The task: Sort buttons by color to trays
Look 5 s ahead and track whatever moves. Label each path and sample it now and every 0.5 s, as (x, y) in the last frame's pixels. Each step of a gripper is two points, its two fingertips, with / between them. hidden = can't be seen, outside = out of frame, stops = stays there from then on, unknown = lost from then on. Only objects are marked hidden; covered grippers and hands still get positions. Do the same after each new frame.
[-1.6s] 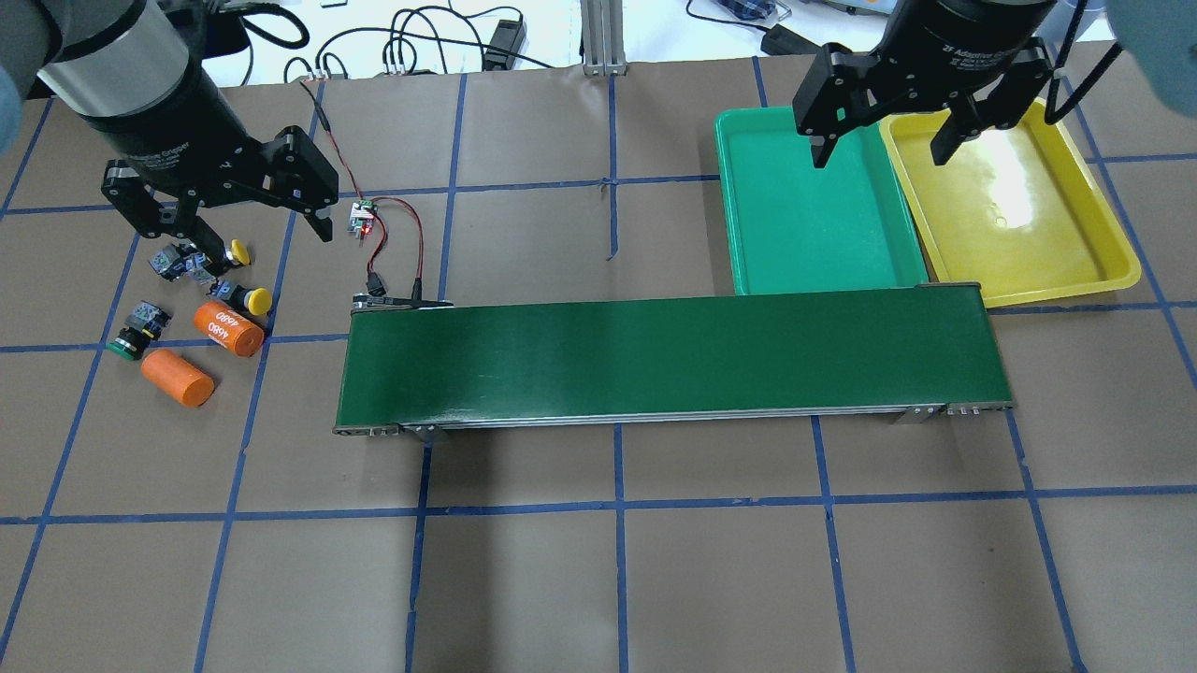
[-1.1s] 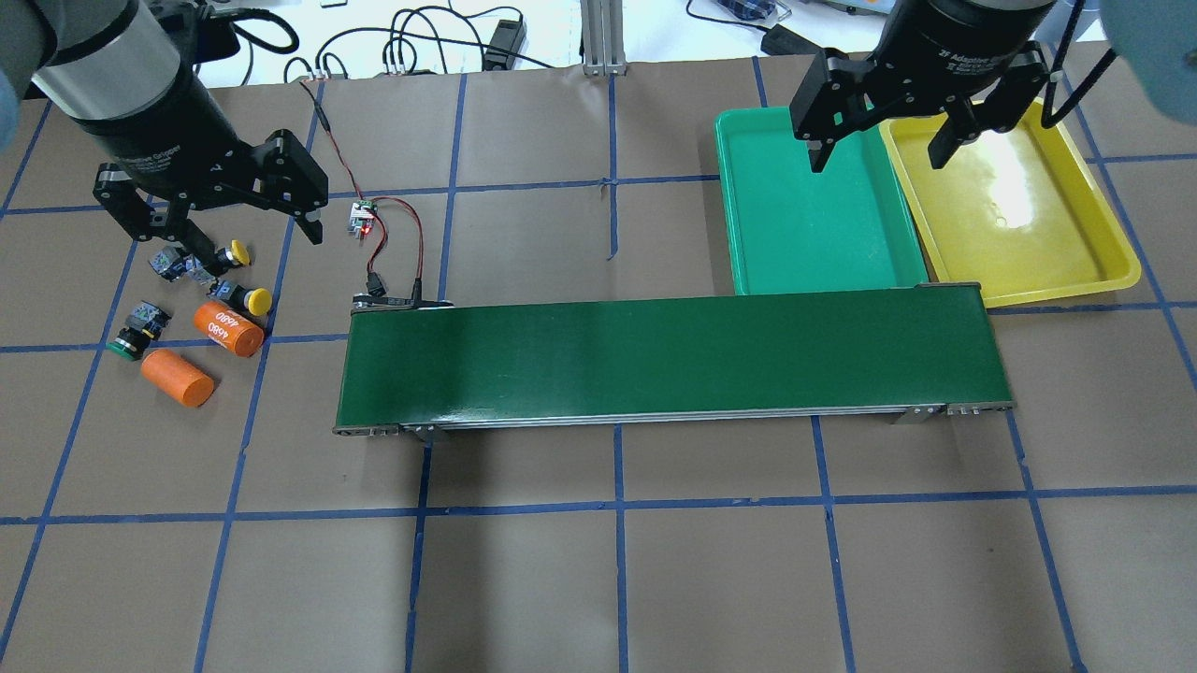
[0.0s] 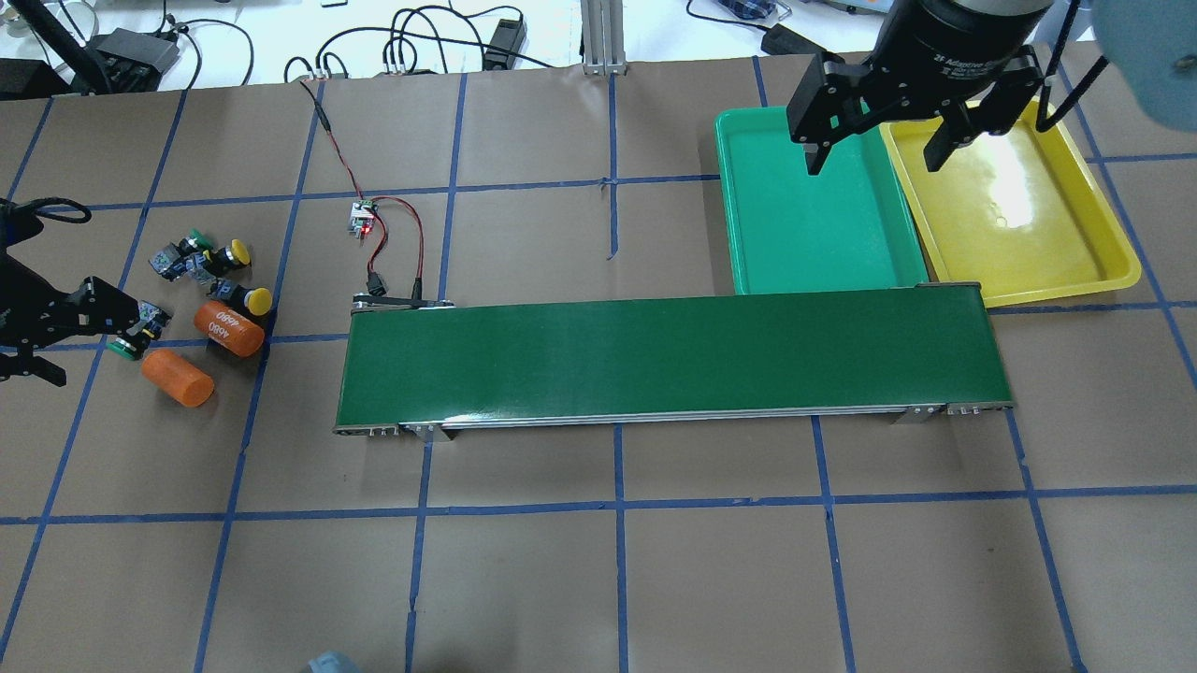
plain orange cylinder: (178, 378) (178, 378) (176, 379) (171, 381) (166, 383) (168, 377) (192, 355) (277, 334) (374, 328) (409, 346) (425, 347)
robot's left gripper: (68, 375)/(143, 342) (97, 388)/(165, 352) (121, 396)/(184, 361) (139, 403)/(198, 368) (155, 402)/(199, 374) (163, 387)/(193, 367) (192, 363)/(220, 338) (301, 338)/(325, 309) (377, 345)/(396, 313) (406, 366)/(423, 334) (391, 371)/(423, 310)

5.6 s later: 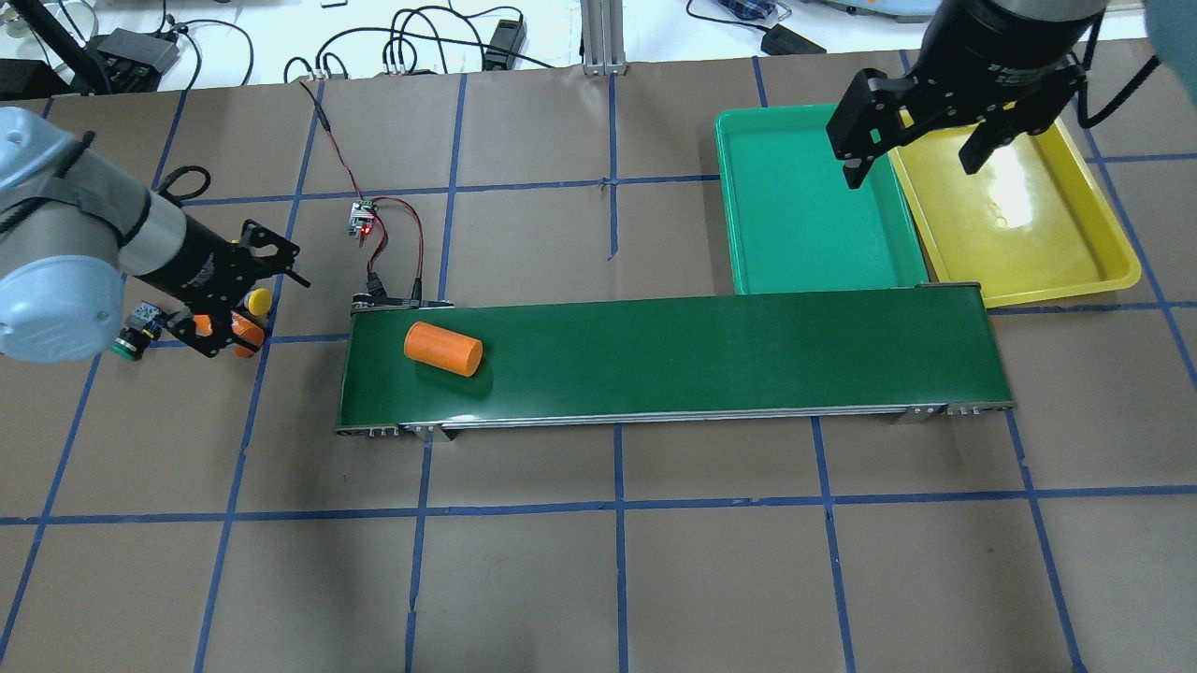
plain orange cylinder: (443, 348) (458, 346) (468, 348) (488, 347) (509, 346) (525, 346) (541, 346) (558, 345) (570, 344) (586, 343) (609, 342)
green push button: (138, 331) (138, 331) (138, 331) (138, 331) (138, 331) (138, 333) (139, 329) (160, 313) (226, 316) (295, 320) (385, 333)
robot's left gripper: (267, 342)/(311, 284) (137, 311)/(193, 270) (59, 330)/(120, 315) (82, 332)/(133, 332) (114, 332)/(161, 335) (136, 331)/(163, 333) (135, 336)/(158, 336) (156, 307)/(181, 309) (242, 316)/(264, 327) (318, 305)/(333, 328) (376, 325)/(387, 352)
robot's right gripper: (853, 180)/(959, 168) (944, 220)/(1047, 204) (937, 251)/(1031, 235) (906, 318)/(985, 298) (864, 349)/(935, 319) (851, 361)/(901, 312) (869, 373)/(875, 307) (870, 346)/(865, 281) (863, 341)/(854, 273) (860, 358)/(846, 289) (858, 377)/(843, 309)

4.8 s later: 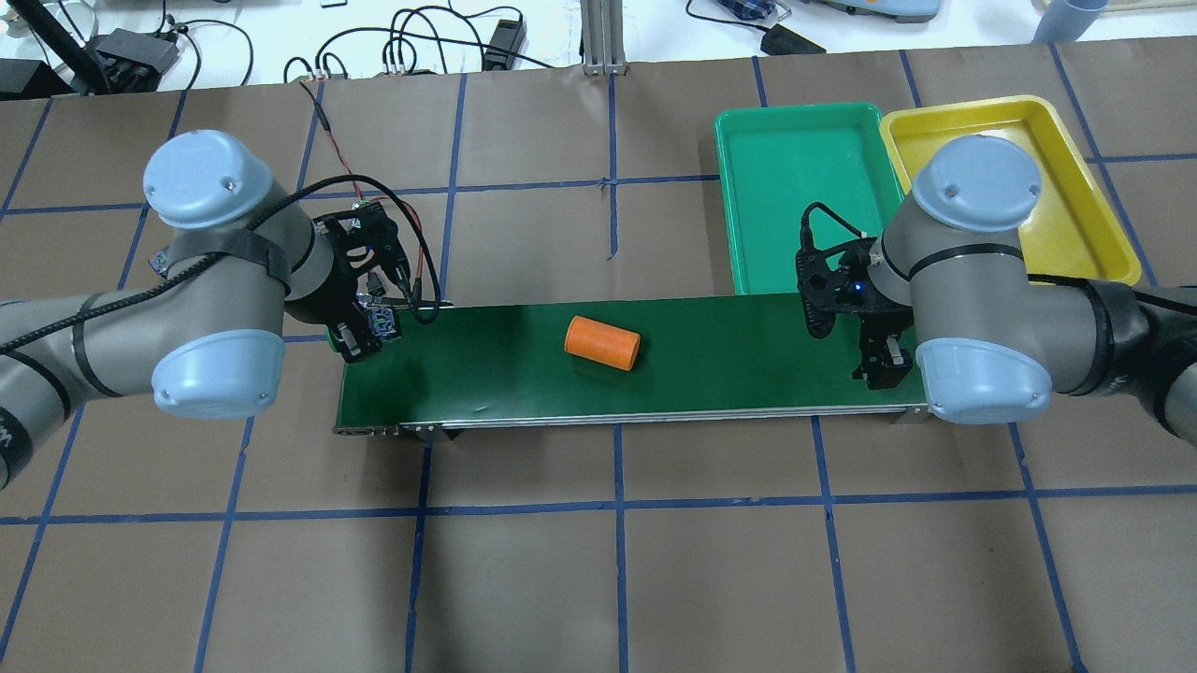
plain orange cylinder: (602, 342) (618, 342) (633, 342) (648, 342) (663, 342) (679, 340) (696, 340) (712, 340) (727, 339) (742, 338) (758, 338)
green push button: (368, 327) (404, 340) (435, 348) (449, 348) (463, 347) (477, 346) (494, 346) (509, 346) (524, 346) (539, 346) (554, 344)
orange cylinder with white lettering: hidden (228, 327) (228, 327) (228, 327) (228, 327) (228, 327) (228, 327) (229, 327) (235, 327) (241, 327) (369, 320)
robot's left gripper: (360, 316)/(372, 342) (398, 330)/(409, 357) (411, 309)/(440, 367) (304, 295)/(348, 343) (181, 312)/(237, 327) (165, 333)/(225, 314) (180, 349)/(234, 309) (197, 352)/(246, 312) (212, 347)/(244, 321) (235, 336)/(262, 311) (356, 332)/(379, 303)

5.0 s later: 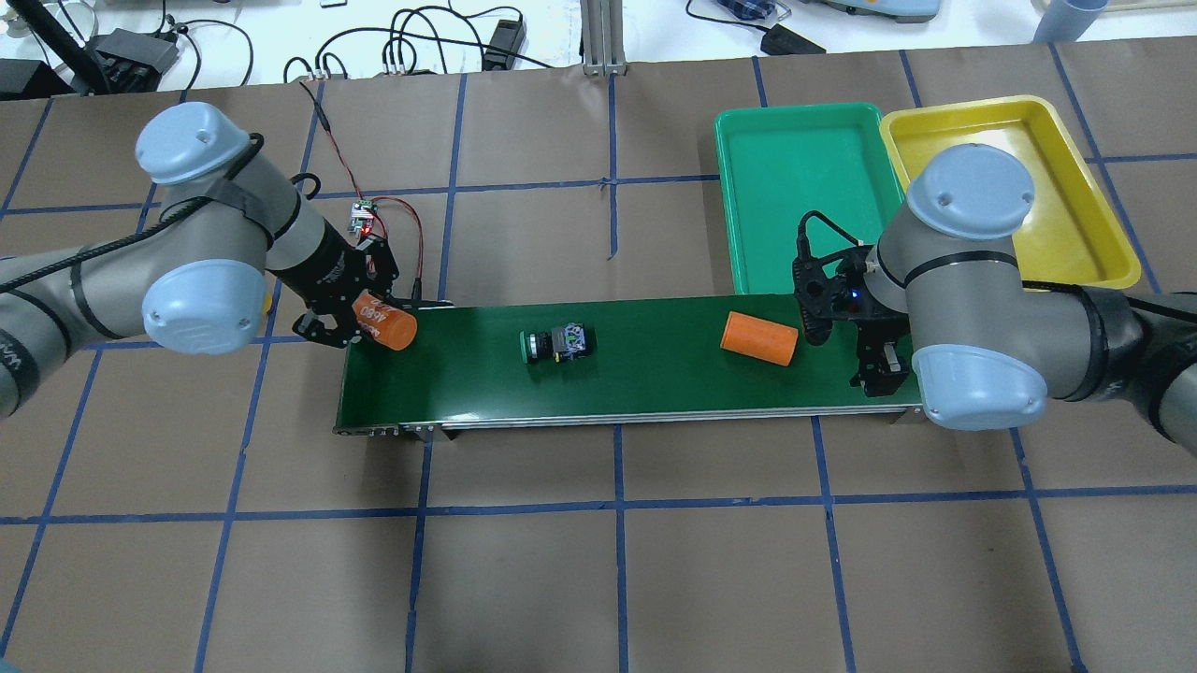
plain orange cylinder: (759, 338) (773, 338) (788, 338) (802, 338) (821, 338) (834, 337) (849, 341) (865, 345) (884, 348) (902, 349) (918, 348)
green push button: (556, 344) (571, 344) (585, 344) (598, 342) (616, 342) (630, 341) (645, 340) (661, 340) (679, 339) (696, 338) (712, 337)
orange cylinder with white lettering: (381, 320) (421, 339) (423, 350) (436, 351) (457, 346) (471, 347) (486, 348) (501, 347) (519, 346) (535, 346) (551, 347)
yellow push button: (239, 295) hidden hidden (239, 295) (239, 295) (239, 295) (239, 295) (248, 300) (267, 310) (302, 325) (382, 351)
robot's left gripper: (366, 335)/(389, 305) (412, 352)/(433, 319) (383, 348)/(425, 290) (232, 302)/(290, 258) (148, 284)/(212, 254) (177, 298)/(233, 265) (194, 304)/(246, 268) (222, 304)/(249, 283) (218, 302)/(237, 287) (304, 330)/(321, 310) (388, 361)/(404, 340)

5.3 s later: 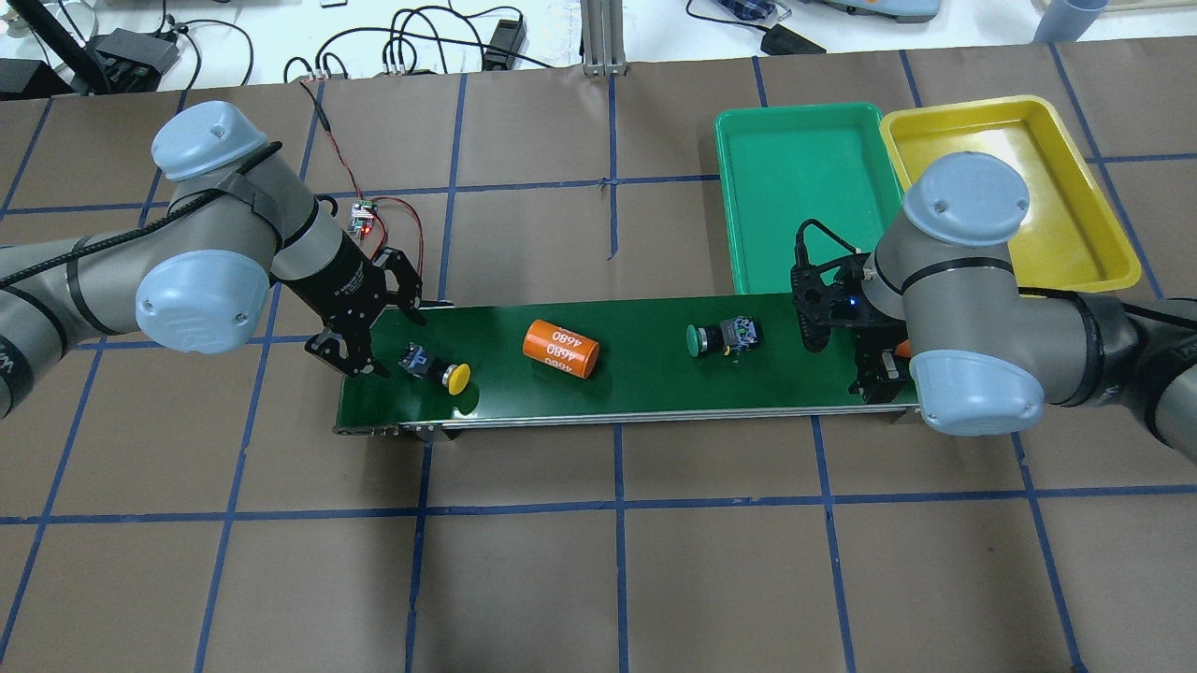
plain orange cylinder: (928, 348) hidden hidden hidden hidden hidden (1081, 398) (1081, 406) (1083, 416) (1083, 424) (1083, 426)
green push button: (722, 336) (739, 336) (756, 336) (770, 335) (787, 335) (797, 336) (799, 336) (801, 337) (804, 338) (806, 337) (807, 324)
orange cylinder with white lettering: (561, 348) (577, 348) (593, 347) (608, 346) (625, 346) (639, 346) (655, 346) (667, 346) (685, 346) (696, 344) (709, 344)
yellow push button: (434, 368) (451, 367) (468, 366) (482, 365) (500, 365) (512, 363) (529, 363) (542, 363) (560, 363) (569, 363) (583, 363)
yellow push button: hidden hidden (219, 260) (219, 260) (219, 260) (219, 260) (219, 260) (219, 260) (222, 263) (234, 256) (278, 272)
robot's left gripper: (387, 368)/(418, 325) (298, 333)/(341, 272) (167, 330)/(209, 272) (164, 324)/(185, 264) (153, 280)/(153, 221) (195, 263)/(195, 210) (217, 278)/(220, 233) (232, 282)/(237, 250) (238, 273)/(242, 255) (262, 270)/(268, 251) (365, 309)/(374, 288)

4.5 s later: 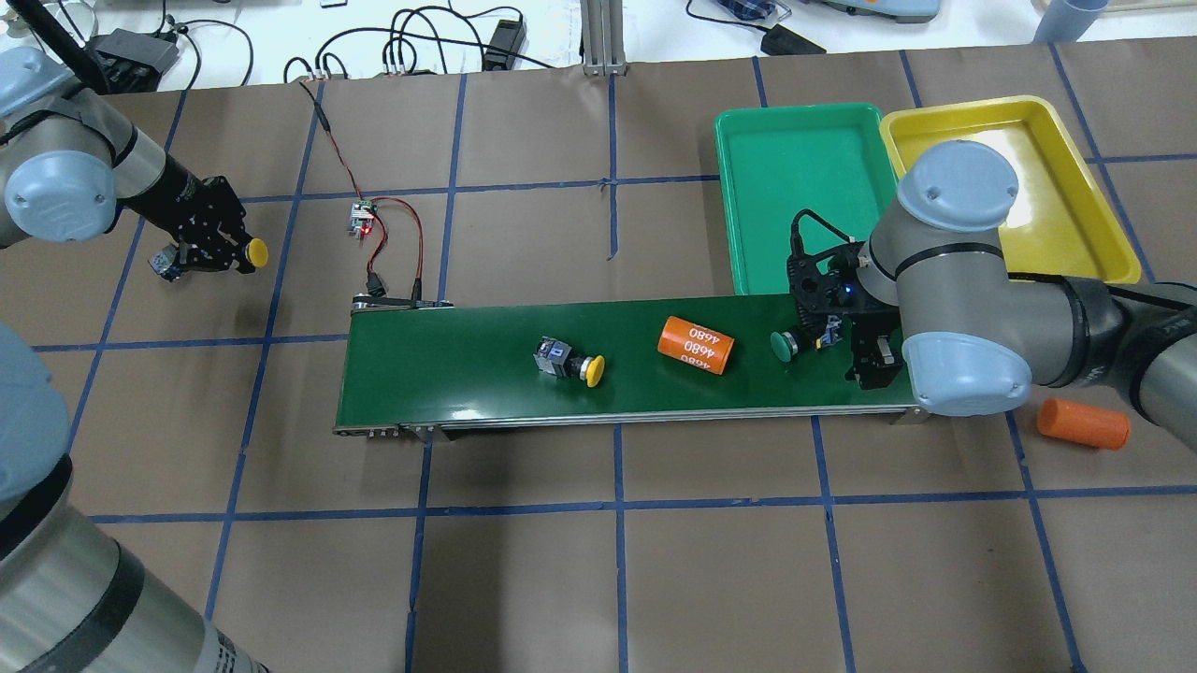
green push button: (806, 336) (807, 324) (823, 319) (835, 300) (833, 260) (831, 264) stops
orange cylinder with white lettering: (696, 344) (709, 344) (728, 343) (747, 342) (762, 342) (777, 342) (793, 342) (807, 340) (822, 340) (836, 340) (847, 342)
yellow push button: (569, 363) (583, 363) (603, 362) (621, 360) (636, 359) (651, 359) (666, 359) (680, 357) (695, 357) (709, 357) (722, 357)
yellow push button: (234, 256) (279, 272) (363, 318) (428, 351) (441, 350) (456, 350) (471, 350) (483, 348) (499, 348) (512, 348) (526, 348)
robot's left gripper: (262, 270)/(269, 251) (366, 309)/(375, 288) (425, 359)/(430, 337) (424, 359)/(431, 312) (269, 301)/(288, 240) (147, 269)/(177, 212) (116, 242)/(136, 186) (127, 254)/(135, 197) (153, 281)/(151, 229) (169, 286)/(163, 238) (189, 272)/(181, 240)
robot's right gripper: (851, 369)/(834, 304) (849, 368)/(831, 304) (842, 356)/(831, 321) (844, 309)/(837, 286) (840, 268)/(834, 247) (836, 271)/(827, 242) (846, 276)/(831, 220) (859, 288)/(842, 230) (870, 329)/(851, 267) (866, 369)/(853, 305) (861, 383)/(848, 320)

